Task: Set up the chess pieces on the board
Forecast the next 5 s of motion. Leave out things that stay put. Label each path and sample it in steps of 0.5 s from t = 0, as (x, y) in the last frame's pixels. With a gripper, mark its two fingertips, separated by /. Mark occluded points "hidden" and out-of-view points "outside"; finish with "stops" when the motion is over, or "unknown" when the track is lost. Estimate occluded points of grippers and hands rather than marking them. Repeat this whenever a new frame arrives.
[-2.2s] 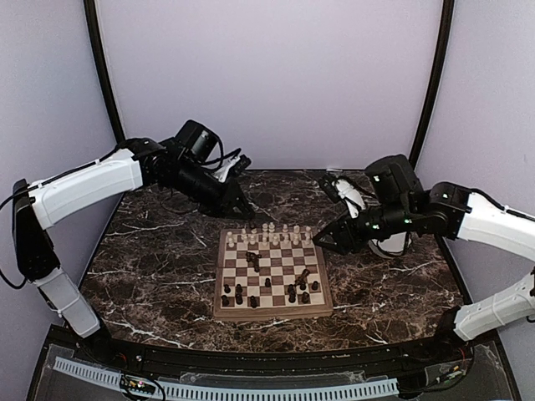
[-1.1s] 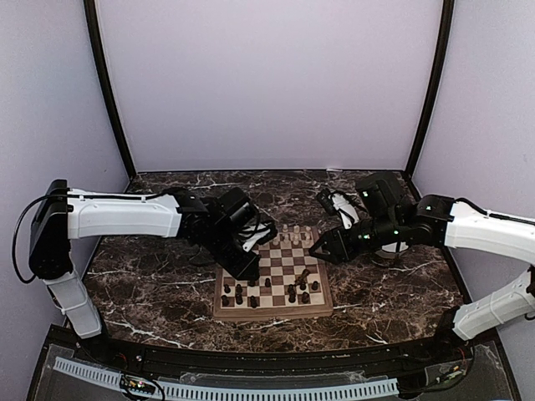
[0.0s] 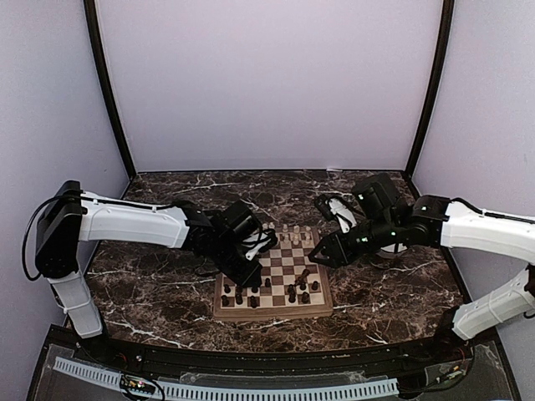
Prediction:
robot's left gripper: (256, 283)/(259, 285) (254, 281)/(260, 285) (235, 239)/(243, 244) (210, 229)/(220, 231) (210, 231)/(219, 233) (211, 232)/(220, 234) (211, 233)/(220, 235) (212, 235)/(221, 236) (214, 239)/(224, 241) stops
robot's right gripper: (310, 258)/(321, 251) (304, 264)/(316, 257) (277, 259)/(281, 256) (273, 273)/(276, 271) (269, 283)/(272, 281) (271, 280)/(273, 278) (265, 280)/(267, 278) (266, 284)/(269, 282) (277, 268)/(281, 264) (307, 264)/(317, 253) (307, 278)/(316, 268)

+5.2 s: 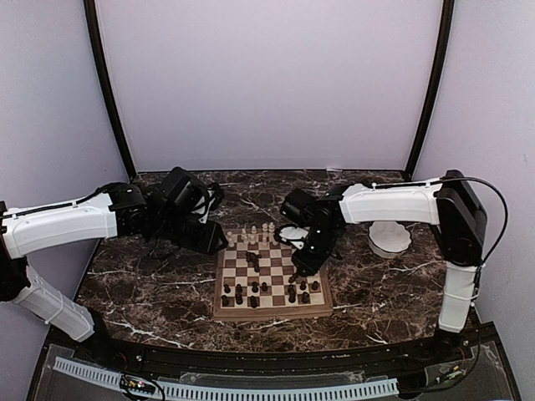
tall dark chess piece: (295, 275) (269, 263) (263, 261) (261, 261) (261, 260) (261, 260) (263, 260) (264, 261) (266, 243) (246, 165) (249, 163)
robot's left gripper: (217, 242)/(226, 244) (219, 244)/(227, 246) (246, 259)/(251, 260) (262, 264)/(269, 266) (262, 252)/(270, 253) (258, 256)/(266, 257) (265, 254)/(272, 255) (265, 256)/(273, 258) (269, 252)/(274, 252) (245, 151)/(250, 148) (248, 155)/(250, 150)
robot's right gripper: (302, 274)/(310, 264) (289, 272)/(297, 263) (289, 248)/(299, 239) (308, 237)/(319, 230) (311, 241)/(322, 234) (311, 242)/(322, 235) (312, 245)/(323, 238) (312, 245)/(323, 238) (315, 243)/(326, 236) (297, 164)/(311, 163) (255, 161)/(266, 164)

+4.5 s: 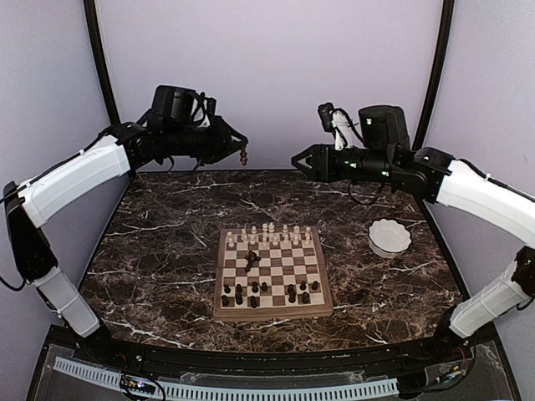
tall dark chess piece: (243, 155) (250, 164) (244, 156) (252, 171) (260, 187) (270, 213) hidden hidden hidden (280, 236) (268, 227)
robot's left gripper: (244, 147)/(248, 143) (247, 156)/(249, 151) (242, 147)/(244, 142) (243, 149)/(244, 144) (226, 153)/(232, 148) (230, 206)/(232, 220) (264, 219)/(263, 236) (273, 222)/(272, 239) (273, 224)/(273, 231) (272, 236)/(274, 242) (264, 231)/(266, 235)
robot's right gripper: (293, 162)/(307, 161) (255, 161)/(265, 164) (245, 159)/(254, 163) (244, 163)/(246, 163) (258, 192)/(261, 192) (274, 226)/(276, 226) (276, 233)/(278, 232) (279, 238)/(281, 238) (281, 237)/(285, 237) (306, 204)/(314, 203) (280, 223)/(289, 216)

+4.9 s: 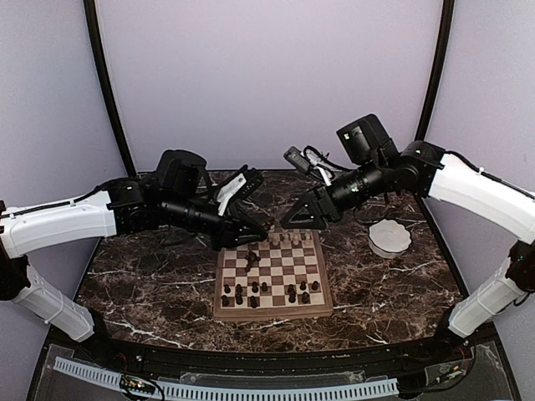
tall dark chess piece: (267, 227) (270, 228) (271, 227) (272, 223) (274, 241) (277, 276) (277, 290) (276, 291) (277, 293) stops
robot's left gripper: (263, 231)/(265, 235) (265, 231)/(267, 235) (270, 231)/(272, 234) (272, 225)/(273, 228) (248, 227)/(256, 237) (205, 202)/(225, 206) (203, 201)/(222, 203) (193, 198)/(213, 196) (193, 203)/(212, 200) (195, 206)/(214, 202) (196, 207)/(215, 204)
robot's right gripper: (283, 224)/(291, 216) (270, 223)/(278, 217) (267, 222)/(273, 217) (271, 219)/(273, 217) (274, 222)/(277, 219) (266, 285)/(268, 281) (274, 291)/(276, 287) (273, 294)/(275, 289) (274, 293)/(276, 289) (273, 294)/(276, 290) (273, 299)/(278, 291)

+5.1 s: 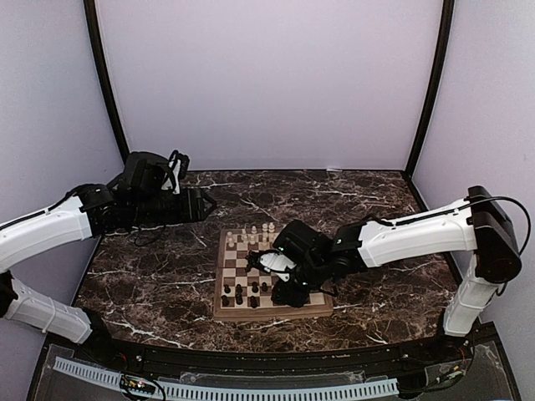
tall dark chess piece: (249, 265) (249, 265) (249, 265) (249, 265) (249, 265) (258, 251) (257, 240) (252, 250) (250, 267) (251, 279) (254, 282)
robot's left gripper: (196, 207)/(215, 204) (210, 234)/(222, 235) (238, 255)/(250, 258) (238, 265)/(249, 269) (244, 266)/(251, 268) (252, 255)/(256, 256) (251, 243)/(254, 243) (247, 259)/(249, 258) (247, 276)/(248, 276) (249, 288)/(249, 287) (249, 288)/(249, 287)
robot's right gripper: (274, 300)/(280, 289) (275, 258)/(284, 246) (297, 247)/(308, 238) (312, 248)/(324, 240) (320, 251)/(332, 244) (315, 253)/(327, 246) (288, 242)/(300, 235) (268, 249)/(273, 235) (264, 280)/(266, 263) (259, 286)/(261, 267) (255, 292)/(255, 282)

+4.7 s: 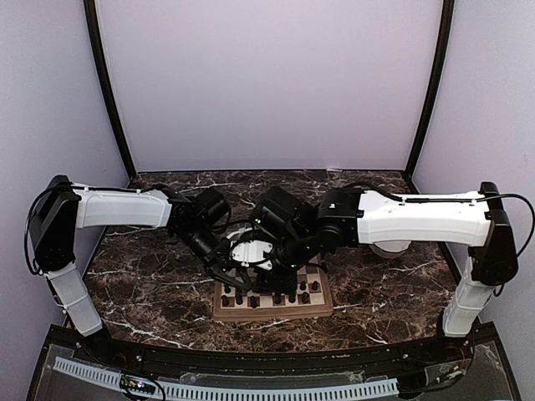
tall dark chess piece: (251, 285) (256, 278) (266, 262) (277, 233) (274, 225) (274, 223) (272, 228) (268, 245) (260, 281) (263, 291) (263, 295)
robot's left gripper: (249, 289)/(250, 288) (248, 288)/(248, 285) (235, 268)/(238, 268) (255, 211)/(267, 210) (276, 219)/(280, 219) (277, 218)/(278, 218) (277, 218)/(278, 218) (263, 247)/(265, 248) (258, 277)/(260, 279) (264, 287)/(266, 290) (264, 292)/(266, 294)
robot's right gripper: (256, 292)/(257, 273) (256, 291)/(256, 285) (279, 259)/(281, 255) (275, 233)/(278, 232) (275, 229)/(277, 227) (276, 228)/(278, 226) (276, 228)/(281, 225) (309, 237)/(317, 232) (312, 251)/(320, 246) (313, 253)/(321, 247) (314, 256)/(322, 250)

